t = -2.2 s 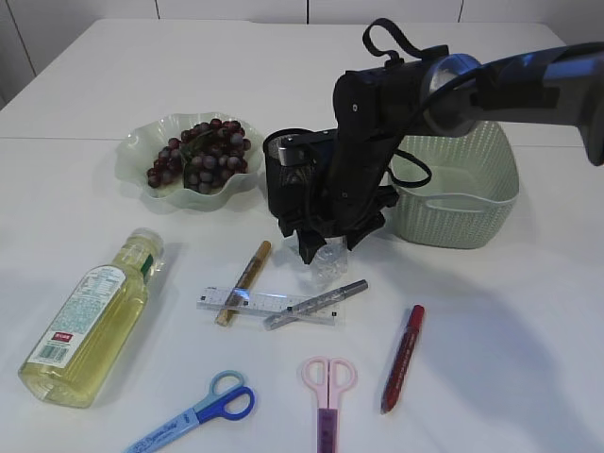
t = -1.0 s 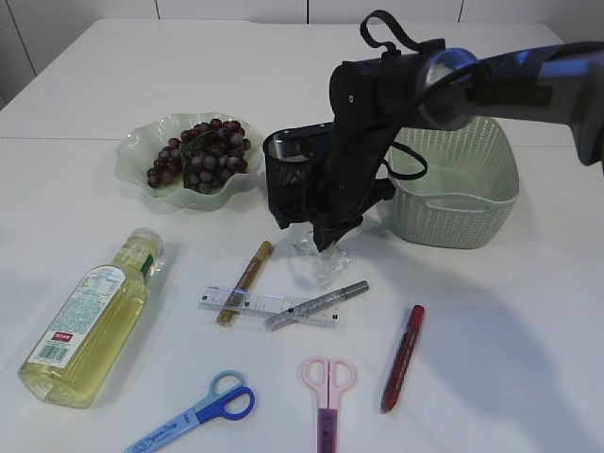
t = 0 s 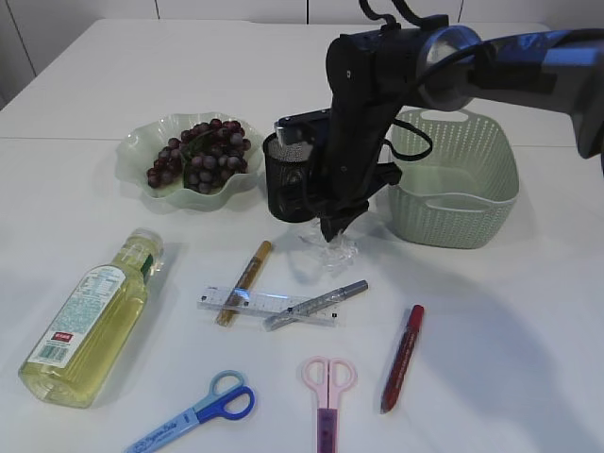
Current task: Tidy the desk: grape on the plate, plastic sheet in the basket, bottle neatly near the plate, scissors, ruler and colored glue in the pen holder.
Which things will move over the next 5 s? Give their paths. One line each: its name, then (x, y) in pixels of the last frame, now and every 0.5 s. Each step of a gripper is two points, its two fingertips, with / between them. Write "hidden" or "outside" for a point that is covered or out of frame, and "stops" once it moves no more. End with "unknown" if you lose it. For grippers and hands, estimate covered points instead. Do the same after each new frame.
crumpled clear plastic sheet: (329, 247) (333, 218) (395, 170) (457, 123) (479, 109) (466, 137) (442, 168) (428, 182) stops
robot's left gripper: outside outside outside outside outside outside outside outside outside outside/(62, 205) (43, 256)/(100, 261)
robot's right gripper: (330, 232)/(331, 232) (329, 205)/(330, 204) (361, 122)/(362, 122) (480, 86)/(481, 86) (476, 92)/(482, 91) (462, 93)/(490, 91) (452, 93)/(496, 91) (463, 113)/(509, 111) (508, 104)/(563, 107) (589, 176)/outside outside

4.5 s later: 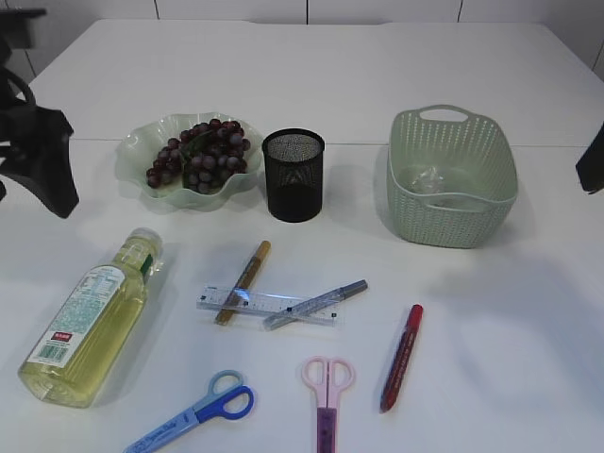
bottle of yellow liquid: (92, 320) (92, 320) (92, 320) (92, 320) (92, 320) (92, 320) (92, 320) (92, 316) (87, 285) (62, 262) (69, 222)
robot's left gripper: (0, 203)/(63, 208) (44, 257)/(102, 262) (70, 274)/(124, 280) (69, 272)/(123, 280) (74, 286)/(126, 294) (84, 295)/(135, 303) (90, 303)/(139, 310) (96, 302)/(134, 308) (95, 275)/(134, 281) (56, 248)/(100, 250) (55, 208)/(98, 210)
robot's right gripper: (591, 177)/outside outside outside stops

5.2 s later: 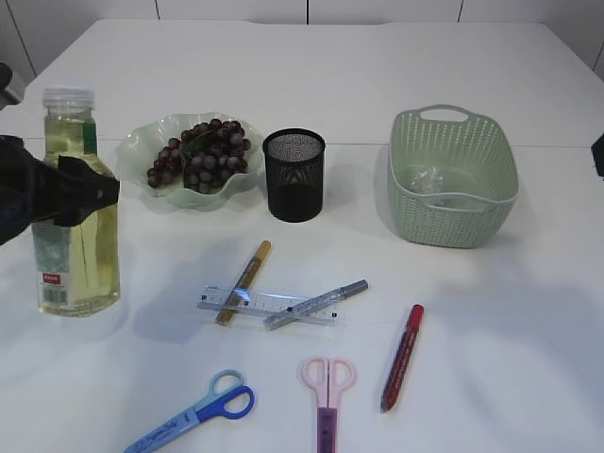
bottle of yellow liquid: (76, 206) (95, 163) (113, 147) (132, 165) (151, 183) (154, 184) stops
robot's left gripper: (65, 190)/(107, 191) (86, 136)/(126, 142) (100, 131)/(139, 136) (115, 151)/(152, 157) (139, 164)/(173, 170) (142, 167)/(176, 173) (142, 167)/(180, 174) (142, 167)/(182, 175) (130, 140)/(176, 148) (120, 114)/(169, 126) (95, 60)/(149, 72)

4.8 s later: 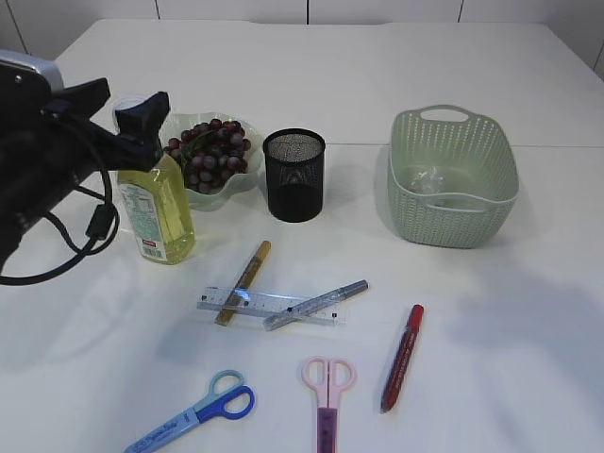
robot's left gripper: (110, 89)/(161, 101) (64, 29)/(122, 41) outside/(53, 25) outside/(7, 133) outside/(20, 234) (56, 288)/(90, 325) (127, 356)/(153, 397) (157, 368)/(181, 406) (174, 372)/(198, 408) (184, 374)/(208, 409) (178, 374)/(201, 410)

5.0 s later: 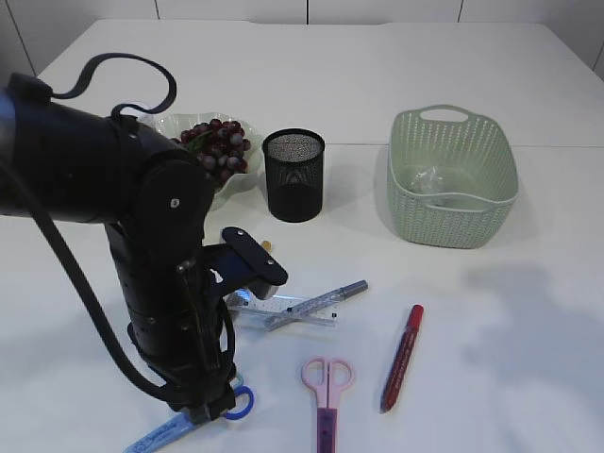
robot's left gripper: (178, 374)/(201, 410) (172, 379)/(194, 416) (169, 397)/(191, 434) (182, 392)/(204, 428) (186, 389)/(208, 425) (188, 392)/(211, 427) (189, 392)/(212, 427) (185, 403)/(207, 438) (193, 404)/(213, 434) (194, 407)/(215, 437) (196, 408)/(214, 435)

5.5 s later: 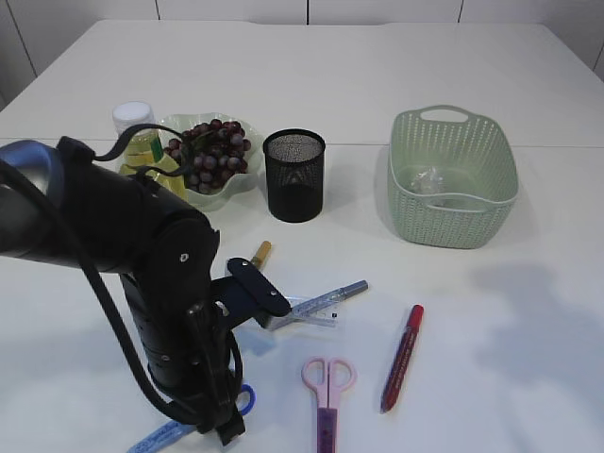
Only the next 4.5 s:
blue scissors: (193, 415) (196, 417) (200, 425) (205, 433) (201, 414) (220, 386) (246, 328) (278, 255) (308, 167) (283, 94)
robot's left gripper: (194, 416)/(206, 434) (197, 420)/(206, 435) (201, 421)/(211, 435) (203, 428)/(214, 441) (199, 403)/(211, 414) (221, 375)/(234, 384) (245, 318)/(258, 326) (273, 249)/(286, 256) (302, 164)/(316, 169) (269, 75)/(284, 78)

